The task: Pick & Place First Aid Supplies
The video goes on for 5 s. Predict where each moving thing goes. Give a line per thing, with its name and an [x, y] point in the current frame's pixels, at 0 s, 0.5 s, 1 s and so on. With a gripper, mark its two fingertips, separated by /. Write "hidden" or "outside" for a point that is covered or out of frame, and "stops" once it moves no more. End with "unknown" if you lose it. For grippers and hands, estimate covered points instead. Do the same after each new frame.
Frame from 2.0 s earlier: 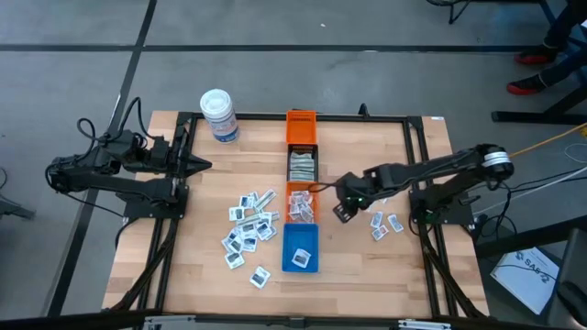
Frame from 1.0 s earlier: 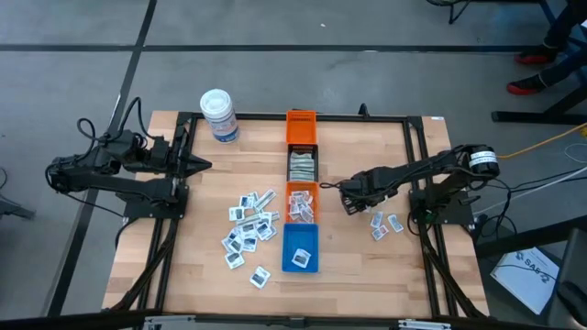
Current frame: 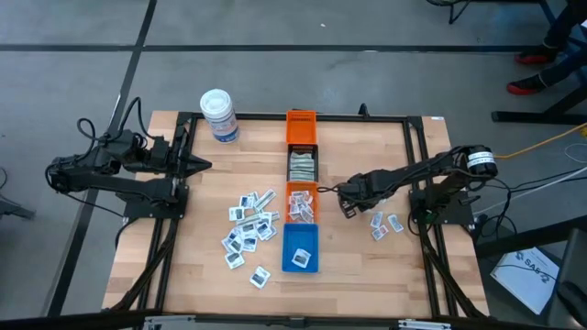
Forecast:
robot's right gripper: [360, 205]/[361, 205] [347, 202]/[347, 202] [330, 191]/[330, 191] [319, 189]/[319, 189] [306, 200]/[306, 200] [306, 210]/[306, 209] [303, 214]/[305, 207] [309, 214]/[312, 206] [332, 213]/[336, 205] [360, 218]/[366, 212] [370, 233]/[377, 227]

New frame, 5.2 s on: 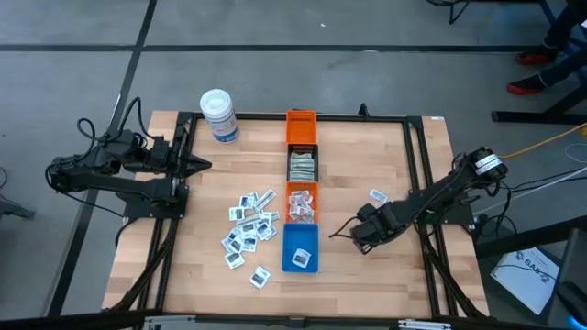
robot's right gripper: [371, 238]/[378, 233] [370, 240]/[376, 235] [370, 238]/[374, 236] [367, 236]/[367, 235] [352, 225]/[352, 224] [339, 205]/[339, 205] [319, 197]/[319, 196] [308, 201]/[308, 200] [304, 206]/[304, 206] [300, 215]/[301, 205] [301, 209]/[305, 195]

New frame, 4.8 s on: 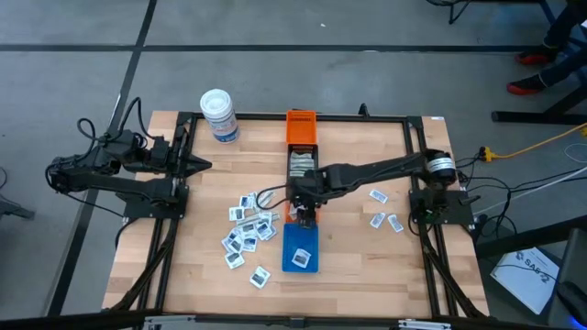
robot's right gripper: [298, 212]/[301, 199] [318, 203]/[325, 190] [357, 201]/[368, 190] [369, 214]/[381, 205] [369, 227]/[381, 218] [371, 230]/[379, 219] [369, 227]/[373, 221] [370, 225]/[370, 224] [358, 223]/[358, 223] [339, 209]/[339, 209] [320, 200]/[320, 200]

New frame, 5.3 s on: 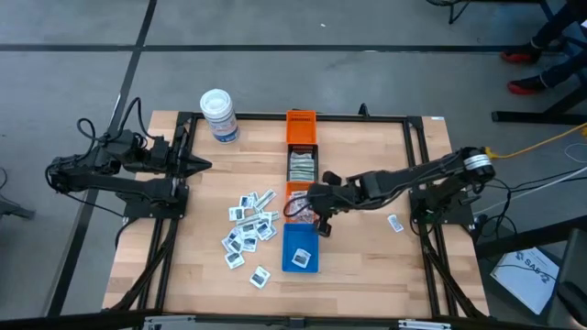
robot's right gripper: [309, 206]/[309, 206] [300, 213]/[301, 212] [298, 213]/[300, 207] [319, 212]/[323, 204] [360, 212]/[366, 204] [390, 221]/[397, 215] [391, 227]/[398, 222] [388, 225]/[395, 221] [385, 225]/[386, 224] [368, 223]/[368, 223] [346, 210]/[346, 210]

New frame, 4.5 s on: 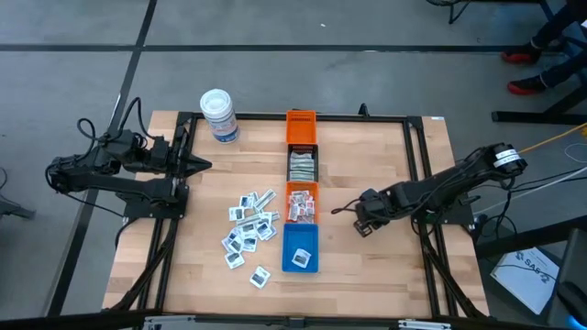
small white packet: hidden hidden [340, 196] [330, 193] hidden hidden hidden hidden [301, 204] stops
robot's right gripper: [369, 223]/[370, 223] [347, 211]/[348, 211] [338, 199]/[338, 199] [328, 194]/[328, 193] [313, 191]/[313, 190] [306, 193]/[306, 193] [304, 200]/[304, 199] [303, 206]/[305, 201] [304, 205]/[307, 198] [310, 198]/[313, 191] [334, 193]/[338, 186]

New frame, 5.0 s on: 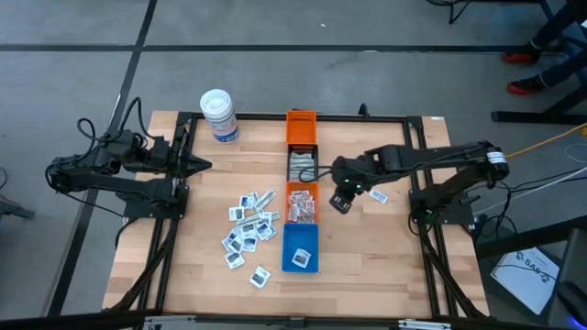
small white packet: [378, 196] hidden hidden hidden hidden hidden hidden hidden [327, 188] [322, 191] [308, 207]
robot's right gripper: [336, 193]/[340, 186] [362, 201]/[367, 194] [374, 203]/[379, 197] [374, 198]/[380, 193] [376, 199]/[377, 198] [374, 198]/[374, 198] [356, 197]/[356, 197] [337, 192]/[337, 192] [326, 186]/[326, 186] [320, 186]/[320, 186] [305, 202]/[305, 202]

